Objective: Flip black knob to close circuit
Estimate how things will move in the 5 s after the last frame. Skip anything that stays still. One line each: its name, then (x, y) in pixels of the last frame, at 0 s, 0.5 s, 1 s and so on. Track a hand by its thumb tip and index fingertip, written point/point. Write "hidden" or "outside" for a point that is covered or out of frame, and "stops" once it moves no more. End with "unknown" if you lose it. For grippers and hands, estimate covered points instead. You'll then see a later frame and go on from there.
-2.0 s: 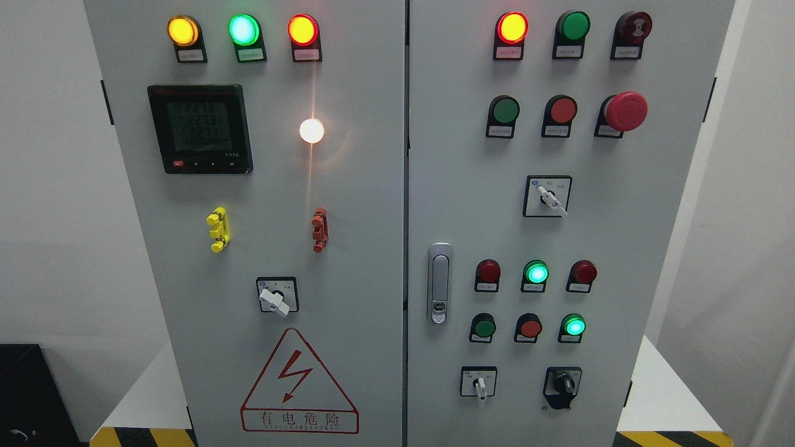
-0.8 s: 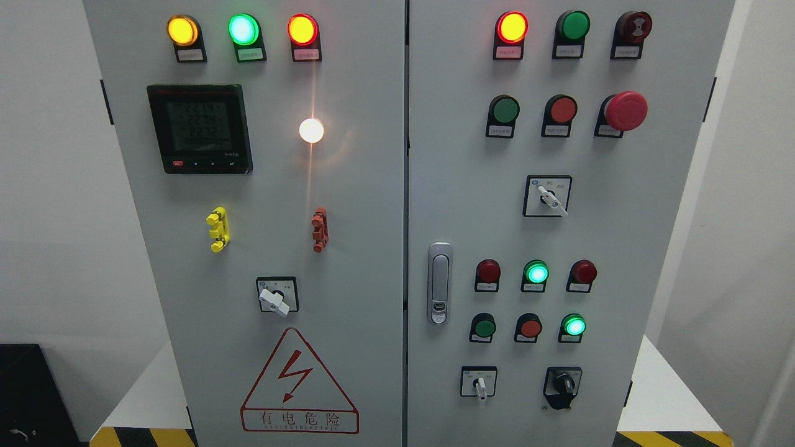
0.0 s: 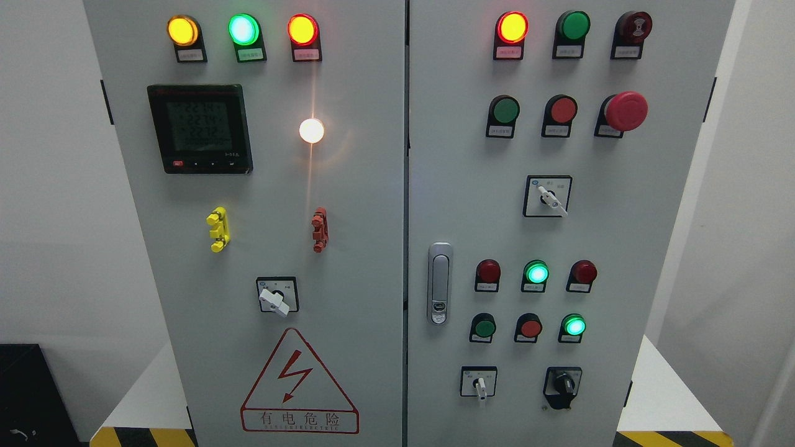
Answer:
grey robot hand: outside outside outside outside outside outside outside outside (539, 424)/(586, 424) (544, 409)/(592, 411) (549, 404)/(598, 406)

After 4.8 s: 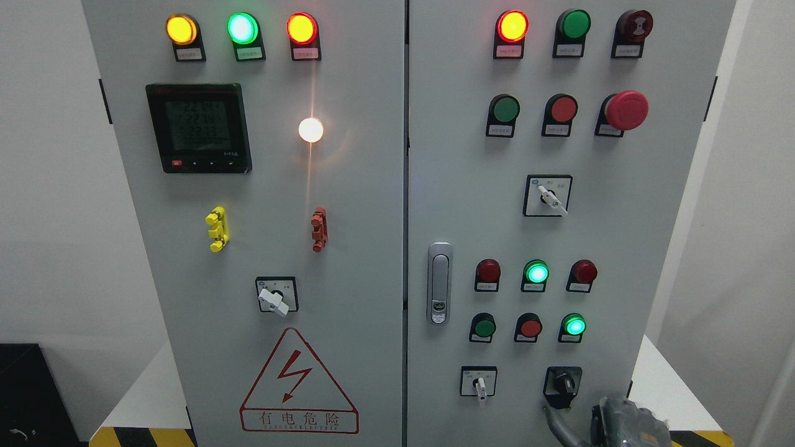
grey robot hand: (548, 405)/(598, 407) (551, 403)/(600, 404) (553, 402)/(602, 401) (553, 401)/(602, 400) (555, 399)/(605, 397) (564, 400)/(612, 396) (569, 401)/(617, 396) (571, 401)/(620, 395) (565, 397)/(615, 392) (558, 396)/(608, 392) (549, 400)/(596, 396)

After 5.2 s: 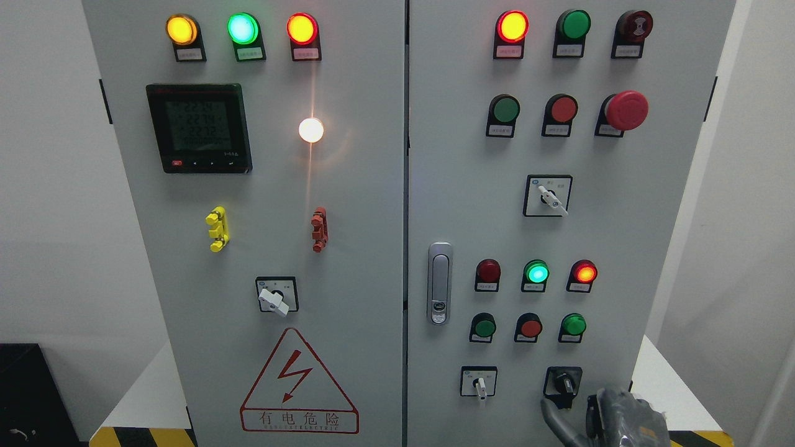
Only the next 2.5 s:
grey robot hand: (545, 401)/(591, 397) (537, 422)/(586, 417) (537, 442)/(586, 436) outside outside outside

